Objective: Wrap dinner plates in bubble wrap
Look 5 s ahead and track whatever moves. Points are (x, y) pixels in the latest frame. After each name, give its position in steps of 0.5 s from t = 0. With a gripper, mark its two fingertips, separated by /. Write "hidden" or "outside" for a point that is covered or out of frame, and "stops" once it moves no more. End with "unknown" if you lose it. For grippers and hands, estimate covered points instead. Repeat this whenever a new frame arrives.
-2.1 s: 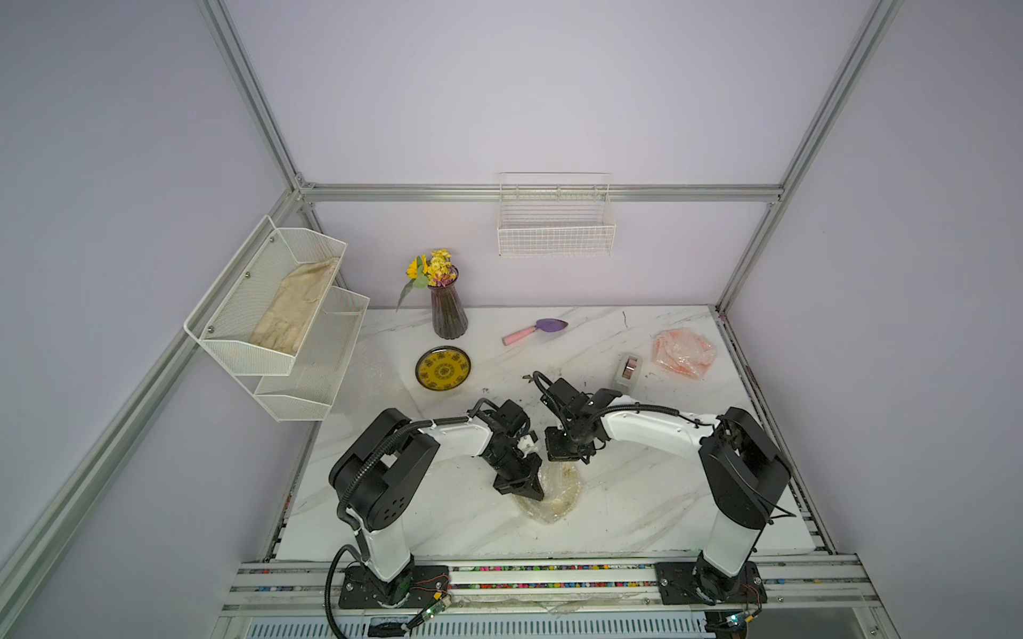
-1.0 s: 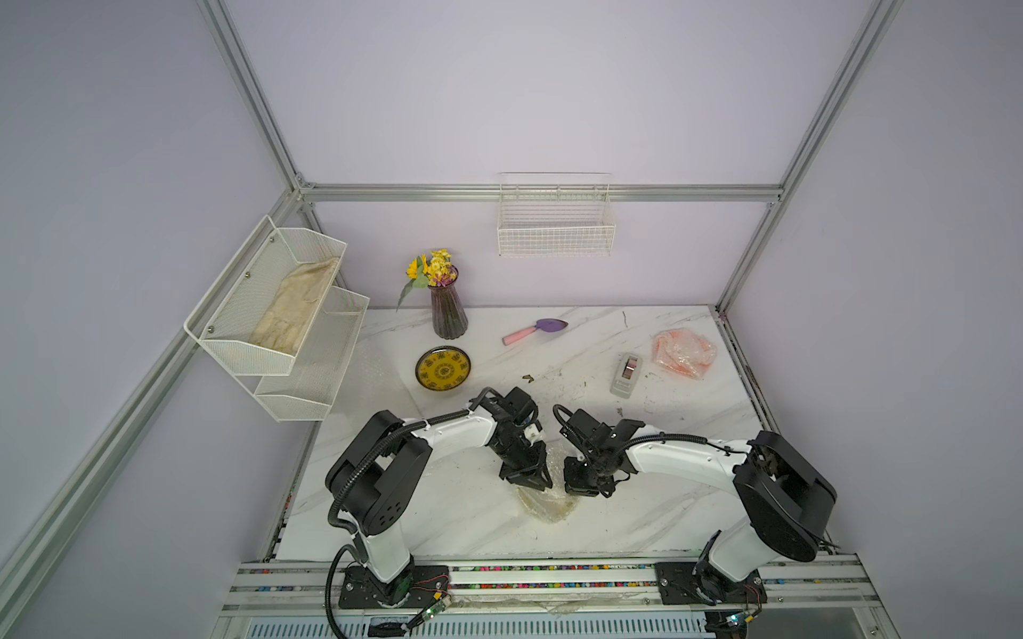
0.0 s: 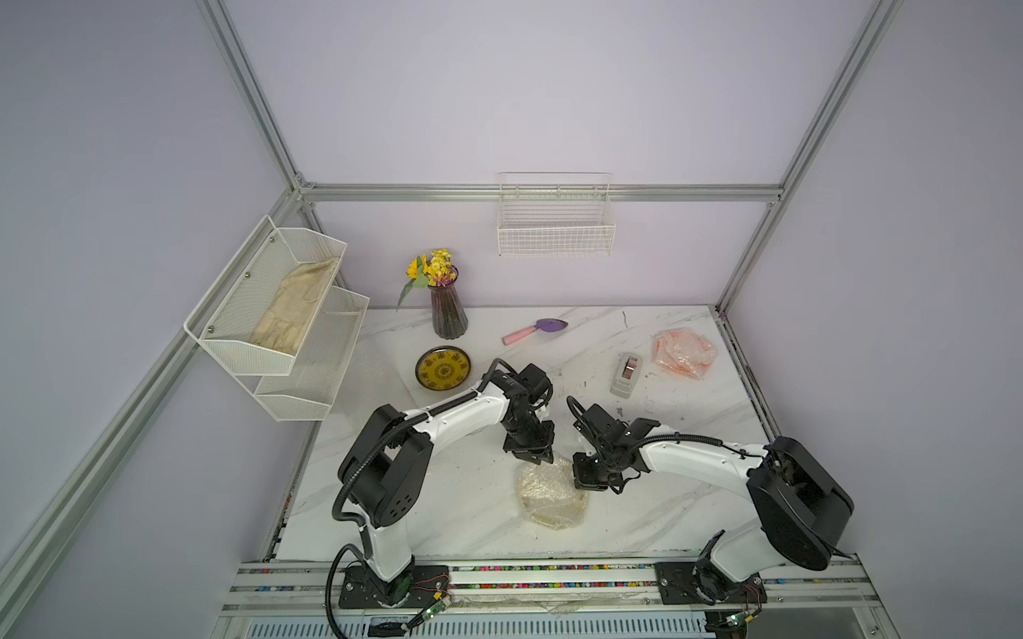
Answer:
robot's left gripper: (543, 463)/(553, 462) (550, 485)/(557, 485) stops
robot's right gripper: (577, 485)/(577, 485) (578, 486)/(578, 486) (602, 406)/(613, 413) (629, 372)/(635, 384) (624, 370)/(627, 379) (625, 375)/(626, 379) (625, 376)/(625, 376) (619, 388)/(619, 388) (612, 420)/(612, 420) (605, 435)/(607, 442) (625, 394)/(631, 406)

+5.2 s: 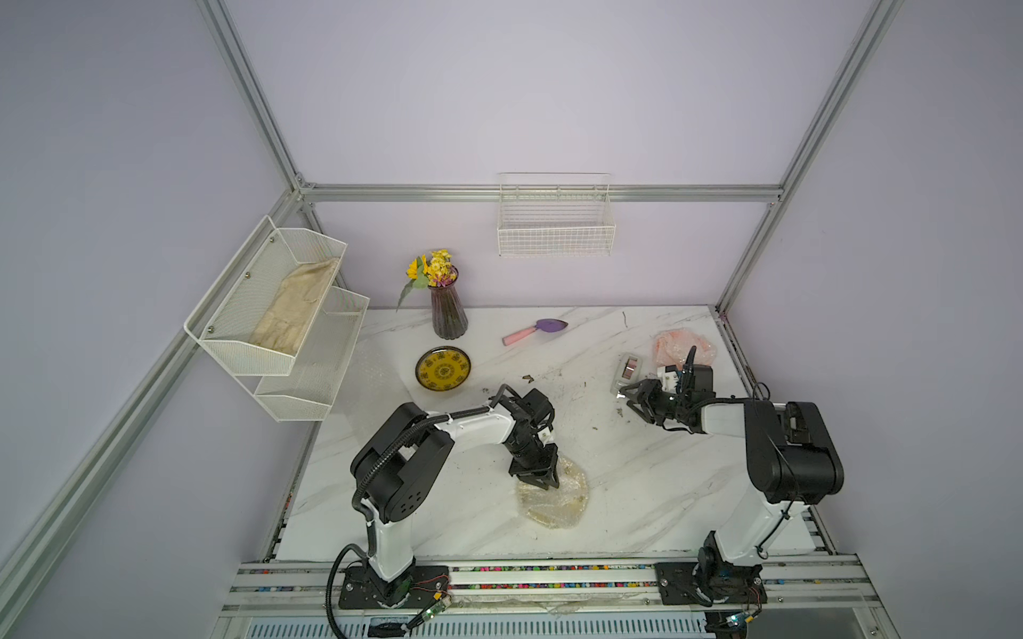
robot's right gripper: (620, 390)/(627, 401) (617, 389)/(620, 396) (619, 395)/(619, 395) (626, 403)/(626, 403) (611, 429)/(611, 429) (592, 495)/(592, 495) (566, 489)/(566, 489) stops

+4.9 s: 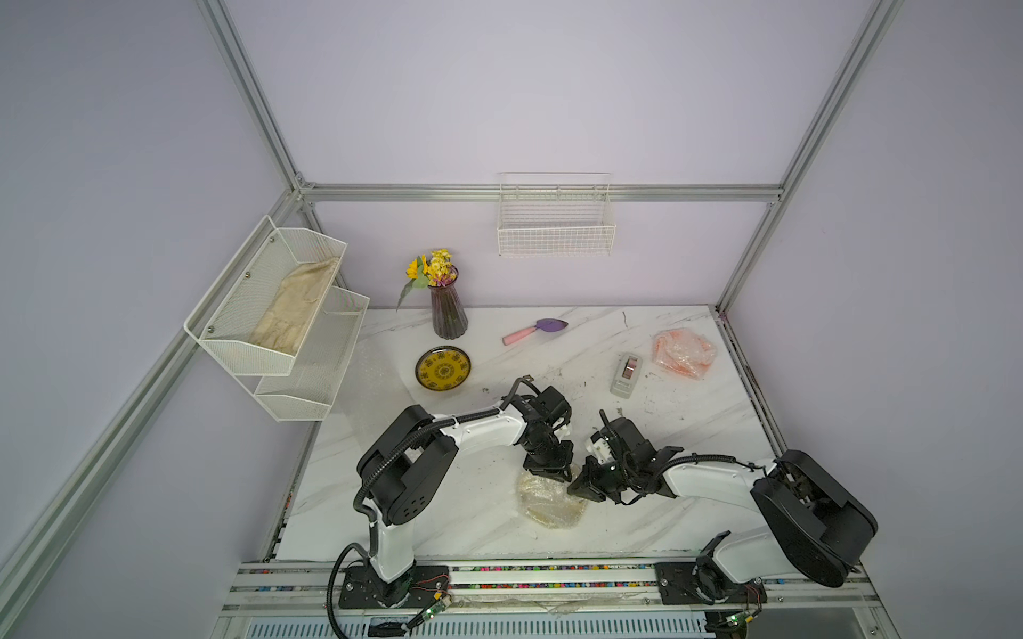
robot's left gripper: (567, 480)/(571, 480) (566, 484)/(571, 484) (561, 489)/(567, 490) (561, 489)/(566, 490) (561, 489)/(566, 490) (562, 489)/(566, 489) (562, 489)/(566, 489) (562, 486)/(568, 487) (534, 470)/(549, 471) (526, 488)/(539, 490) (527, 493)/(539, 493)
robot's right gripper: (569, 492)/(569, 492) (569, 491)/(571, 493) (579, 491)/(589, 497) (596, 501)/(597, 502) (615, 523)/(617, 525) (597, 492)/(607, 499) (579, 487)/(586, 495) (579, 498)/(581, 499) (578, 489)/(579, 490) (576, 476)/(587, 482) (581, 482)/(594, 492)

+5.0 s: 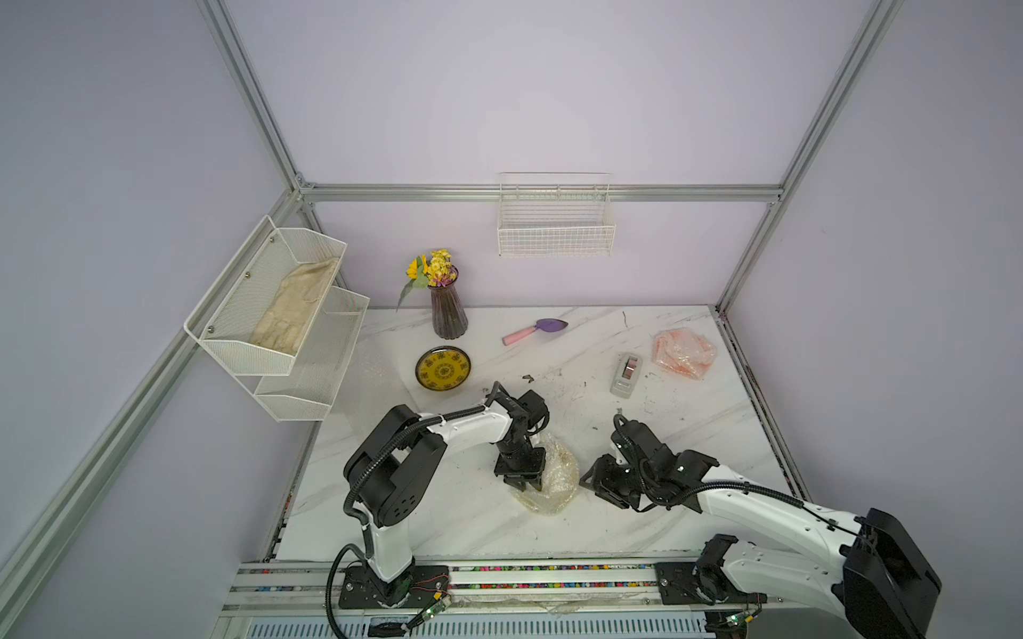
bubble-wrapped cream plate: (545, 476) (548, 478) (550, 436) (551, 395) (566, 361) (578, 342) stops
clear bubble wrap sheet: (388, 420) (388, 420) (388, 420) (388, 420) (388, 420) (388, 420) (388, 420) (389, 421) (392, 425) (417, 437) (498, 440)
robot's left gripper: (527, 493)/(539, 493) (532, 498)/(544, 497) (532, 494)/(546, 493) (482, 429)/(506, 425) (462, 438)/(490, 433) (455, 439)/(484, 434) (421, 435)/(454, 426) (394, 424)/(429, 410) (385, 429)/(421, 414) (385, 428)/(420, 414) (408, 435)/(437, 423)
robot's right gripper: (581, 482)/(594, 492) (567, 483)/(576, 490) (573, 484)/(576, 486) (567, 419)/(569, 420) (588, 354)/(589, 355) (593, 344)/(600, 353) (608, 312)/(618, 322) (568, 372)/(583, 381) (438, 455)/(455, 457) (466, 466)/(466, 466) (584, 426)/(600, 427)

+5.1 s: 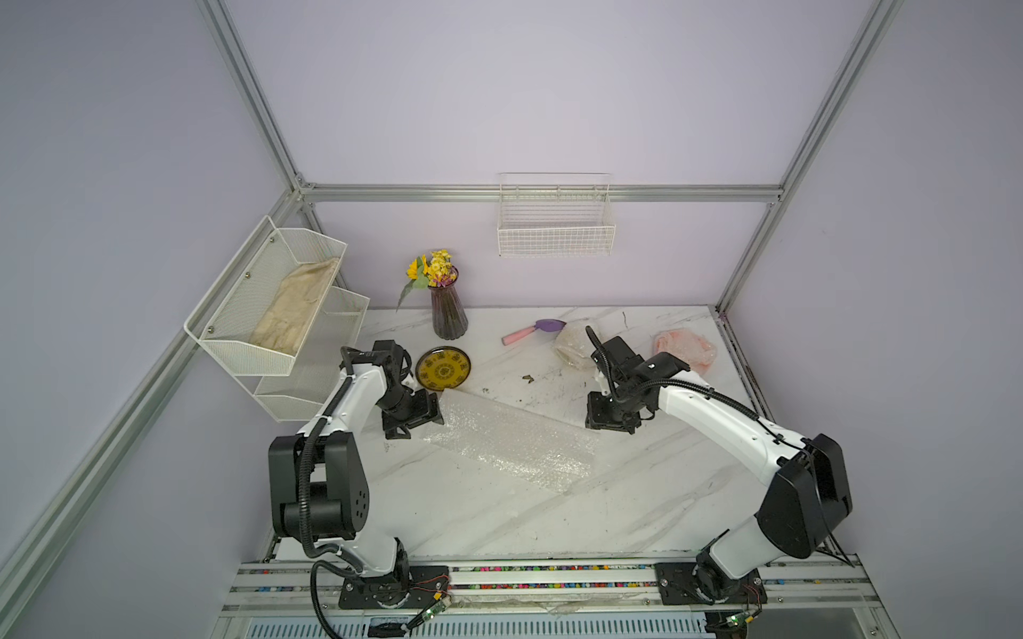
clear bubble wrap sheet: (508, 441) (507, 438) (505, 422) (498, 419) (519, 444) (531, 465) (540, 470) (544, 454) (540, 457) (536, 458) (526, 450)
robot's left gripper: (414, 434)/(443, 422) (453, 408)/(454, 407) (463, 376)/(463, 376) (461, 372)/(461, 372) (459, 420)/(459, 420) (447, 413)/(453, 410) (469, 431)/(484, 427) (480, 486)/(492, 484) (451, 491)/(465, 490) (425, 453)/(442, 447) (431, 449)/(449, 441)
robot's right gripper: (585, 425)/(602, 426) (560, 441)/(579, 436) (496, 461)/(517, 435) (527, 414)/(527, 414) (560, 443)/(560, 443) (553, 428)/(553, 428) (545, 420)/(552, 412) (577, 366)/(595, 355) (556, 395)/(567, 393) (497, 390)/(506, 395) (463, 373)/(469, 379)

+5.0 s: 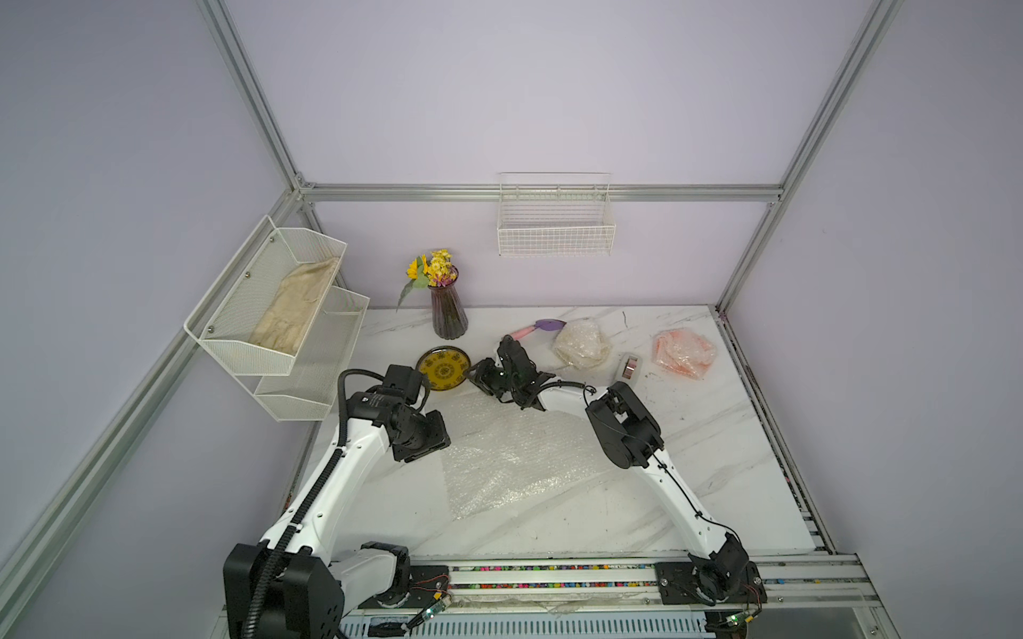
clear bubble wrap sheet: (526, 450) (526, 450) (526, 450) (529, 454) (537, 464) (536, 476) (535, 474) (535, 463) stops
yellow patterned plate: (443, 369) (443, 366) (465, 380) (507, 415) (530, 456) (537, 469) (539, 468) (539, 455) stops
robot's left gripper: (431, 449)/(449, 441) (438, 458)/(456, 449) (459, 461)/(472, 454) (463, 468)/(472, 464) (462, 473)/(471, 470) (462, 473)/(471, 470) (460, 474)/(470, 470) (444, 476)/(456, 470) (468, 484)/(480, 479) (457, 499)/(470, 494) (441, 498)/(453, 495)
robot's right gripper: (463, 373)/(469, 379) (463, 370)/(464, 371) (488, 382)/(489, 382) (532, 425)/(533, 425) (556, 457)/(557, 457) (562, 460)/(563, 461) (563, 463)/(564, 463) (570, 446)/(580, 447) (559, 508)/(562, 495) (584, 519)/(584, 515) (570, 500)/(570, 500)

